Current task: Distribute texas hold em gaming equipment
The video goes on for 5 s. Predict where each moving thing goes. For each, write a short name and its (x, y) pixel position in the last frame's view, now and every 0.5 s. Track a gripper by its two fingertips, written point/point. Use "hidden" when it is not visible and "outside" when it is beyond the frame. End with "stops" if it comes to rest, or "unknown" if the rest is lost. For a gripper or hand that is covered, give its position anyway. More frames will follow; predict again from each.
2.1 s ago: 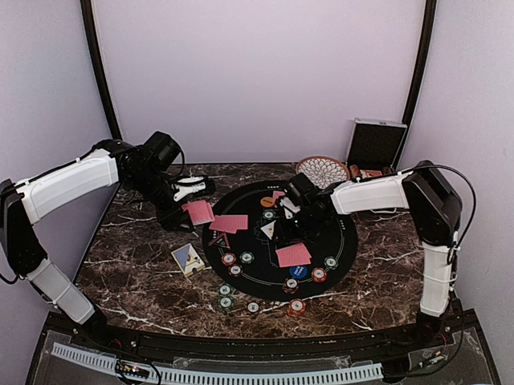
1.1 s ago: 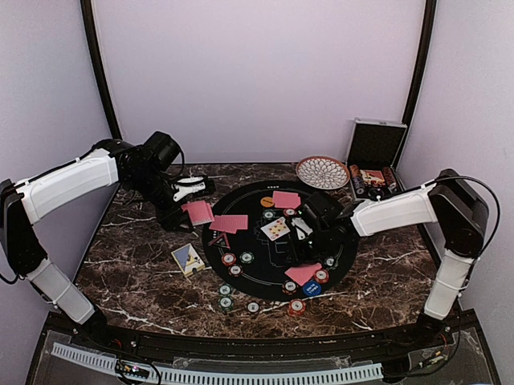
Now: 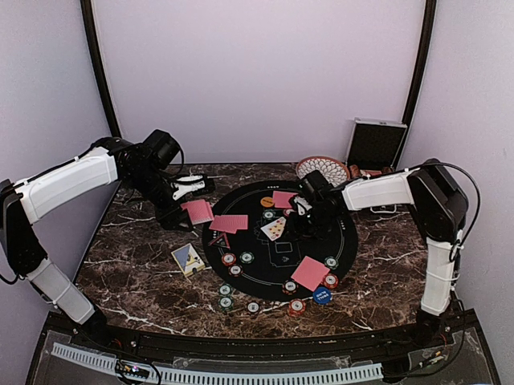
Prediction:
robot's right gripper: (282, 238)/(293, 239) (284, 221)/(292, 224) (280, 213)/(287, 216) (279, 206)/(289, 211) (234, 201)/(249, 211) (209, 207)/(222, 220) (193, 212)/(205, 227) (190, 216)/(201, 231) (203, 212)/(211, 224) (210, 210)/(215, 217) (217, 208)/(222, 215)

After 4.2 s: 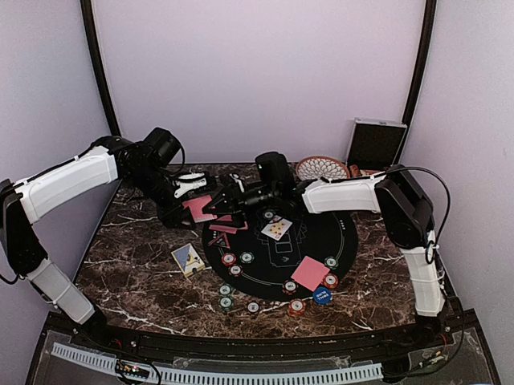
red-backed black five card: (199, 208) (200, 207) (200, 207) (201, 206) (201, 206) (201, 206) (200, 205) (201, 205) (206, 202) (220, 197) (260, 197)
robot's right gripper: (206, 211)/(212, 221) (213, 209)/(218, 215) (217, 208)/(223, 215) (223, 192)/(228, 199) (216, 197)/(219, 204) (214, 201)/(217, 207) (210, 207)/(212, 210) (212, 207)/(212, 207) (217, 205)/(217, 205) (235, 195)/(236, 195) (277, 195)/(277, 195)

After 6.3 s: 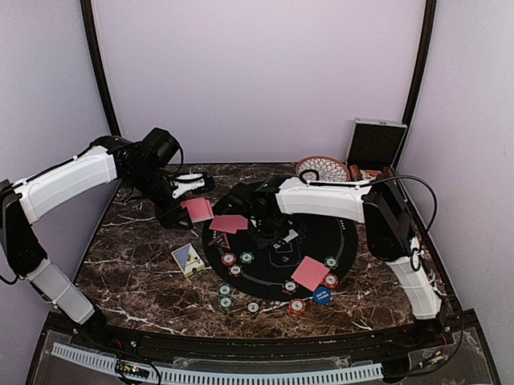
robot's right gripper: (268, 244)/(277, 238) (271, 228)/(287, 226) (286, 224)/(300, 227) (285, 228)/(297, 232) (280, 235)/(291, 239) (260, 210)/(276, 219) (211, 200)/(224, 214) (197, 208)/(209, 224) (192, 211)/(204, 226) (208, 206)/(216, 218) (215, 200)/(219, 206)

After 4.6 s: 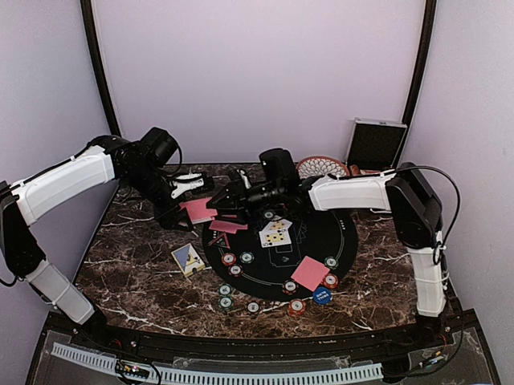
red-backed king card: (200, 209) (201, 208) (201, 207) (200, 207) (200, 205) (223, 197) (280, 203) (295, 220) (286, 236) (287, 244) (281, 244)
robot's right gripper: (209, 206)/(217, 217) (216, 200)/(220, 206) (215, 204)/(218, 208) (211, 206)/(213, 209) (209, 206)/(210, 210) (225, 206)/(225, 206) (289, 198)/(289, 198) (320, 207)/(321, 207) (296, 237)/(296, 237) (283, 247)/(283, 247) (267, 252)/(277, 245)

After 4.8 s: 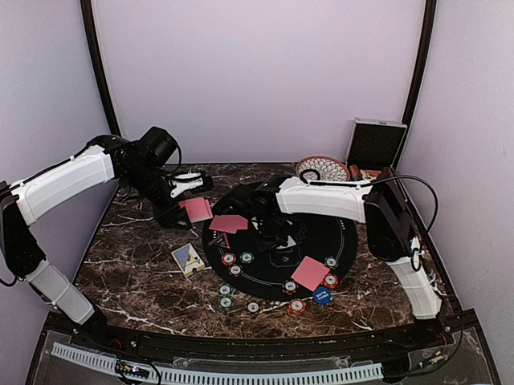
robot's left gripper: (185, 208)/(190, 228) (185, 207)/(190, 228) (185, 207)/(190, 228) (185, 207)/(190, 228) (185, 207)/(190, 228) (185, 208)/(190, 228) (187, 208)/(191, 228) (189, 209)/(193, 229) (192, 212)/(195, 231) stops
robot's right gripper: (272, 248)/(276, 245) (263, 245)/(277, 240) (291, 234)/(302, 235) (291, 239)/(297, 240) (288, 246)/(293, 246) (278, 236)/(299, 239) (237, 209)/(257, 223) (211, 206)/(226, 224) (198, 204)/(212, 222) (192, 214)/(205, 230) (197, 213)/(208, 227)

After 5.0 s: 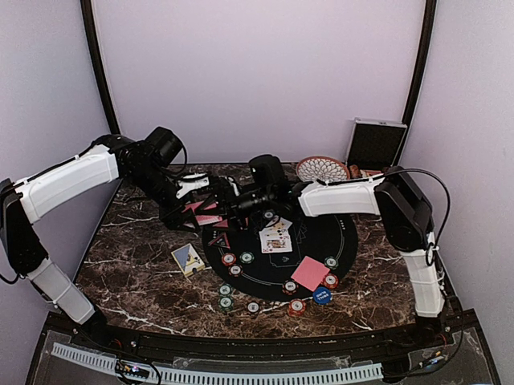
red-backed playing card: (205, 212) (206, 211) (208, 209) (206, 207) (206, 207) (206, 207) (206, 206) (236, 200) (277, 213) (297, 227) (303, 231)
robot's right gripper: (198, 212)/(209, 227) (207, 210)/(215, 221) (213, 206)/(220, 214) (220, 205)/(224, 210) (220, 206)/(223, 210) (216, 206)/(219, 210) (216, 208)/(216, 208) (248, 200)/(248, 200) (292, 215)/(292, 215) (308, 227)/(308, 227) (314, 230)/(317, 232)

